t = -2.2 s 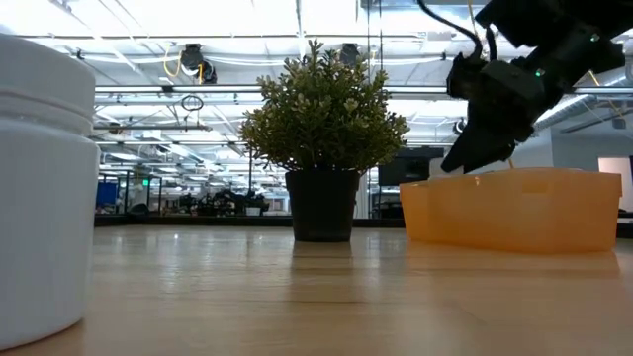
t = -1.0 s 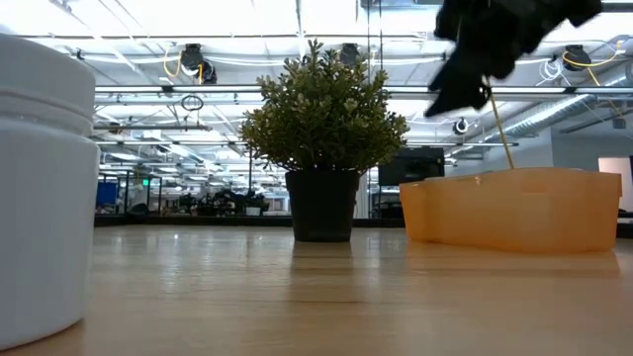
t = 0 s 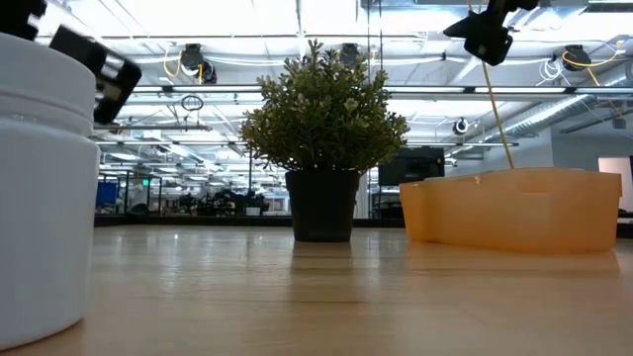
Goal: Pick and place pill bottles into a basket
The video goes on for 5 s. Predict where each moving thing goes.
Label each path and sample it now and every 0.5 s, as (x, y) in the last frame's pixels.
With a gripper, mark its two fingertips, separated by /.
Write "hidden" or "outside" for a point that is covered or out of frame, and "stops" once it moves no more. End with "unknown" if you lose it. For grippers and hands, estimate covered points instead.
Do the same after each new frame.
white pill bottle: (40, 190) (40, 189) (40, 186) (40, 184) (45, 184) (103, 141) (214, 53) (271, 5) hidden (308, 1) (306, 2)
left gripper: (0, 64)/(59, 44) (2, 101)/(76, 84) (6, 138)/(85, 125) (13, 167)/(97, 157) (26, 162)/(115, 148) (78, 117)/(169, 114) (176, 36)/(244, 46) (242, 0)/(267, 0) outside outside (287, 0)/(298, 0)
right gripper: (443, 33)/(455, 34) (436, 40)/(449, 40) (430, 37)/(444, 37) (426, 36)/(440, 36) (427, 36)/(441, 36) (423, 27)/(437, 27) (416, 13)/(431, 14) outside outside outside (320, 0)/(331, 0)

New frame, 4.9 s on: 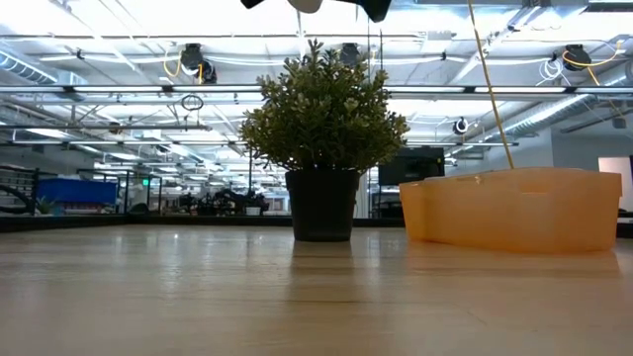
white pill bottle: (306, 2) (309, 4) (400, 6) (457, 77) (496, 140) (519, 178) hidden hidden hidden hidden hidden
left gripper: (285, 0)/(297, 0) (295, 0)/(302, 0) (305, 0)/(314, 8) (298, 0)/(309, 3) outside outside outside outside outside outside outside
right gripper: (321, 0)/(331, 0) (316, 0)/(328, 0) (396, 0)/(409, 0) (448, 47)/(462, 49) (483, 109)/(498, 107) (500, 147)/(516, 144) (504, 166)/(517, 152) (488, 154)/(499, 129) (469, 133)/(481, 107) outside (519, 0)/(528, 0)

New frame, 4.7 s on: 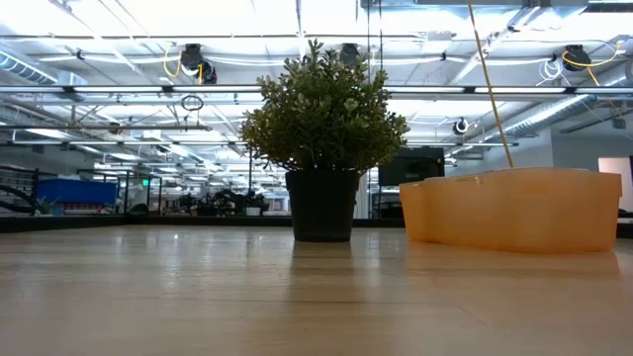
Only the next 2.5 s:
left gripper: outside outside (196, 14)/(206, 41) (201, 43)/(211, 66) (182, 59)/(202, 84) (153, 47)/(180, 74)
right gripper: outside (519, 0)/(528, 0) (532, 21)/(543, 43) (538, 31)/(548, 56) (539, 35)/(550, 61) (540, 42)/(551, 67)

